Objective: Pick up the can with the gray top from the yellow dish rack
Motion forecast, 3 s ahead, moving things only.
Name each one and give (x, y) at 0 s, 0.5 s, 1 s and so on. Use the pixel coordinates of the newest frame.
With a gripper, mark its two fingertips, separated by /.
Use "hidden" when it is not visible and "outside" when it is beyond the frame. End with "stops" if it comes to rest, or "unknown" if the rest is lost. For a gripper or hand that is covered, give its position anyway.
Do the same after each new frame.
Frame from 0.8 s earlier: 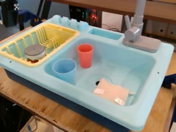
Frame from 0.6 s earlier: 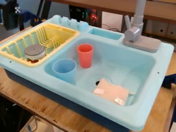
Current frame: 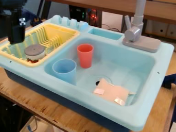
can with gray top: (35, 54) (35, 54) (35, 54) (36, 53) (42, 50) (48, 46) (47, 47)
black robot gripper: (1, 36)/(17, 42) (14, 51)/(30, 59) (17, 55)/(34, 63) (22, 55)/(38, 63) (32, 53)/(47, 58) (39, 49)/(55, 53) (35, 45)/(51, 48)

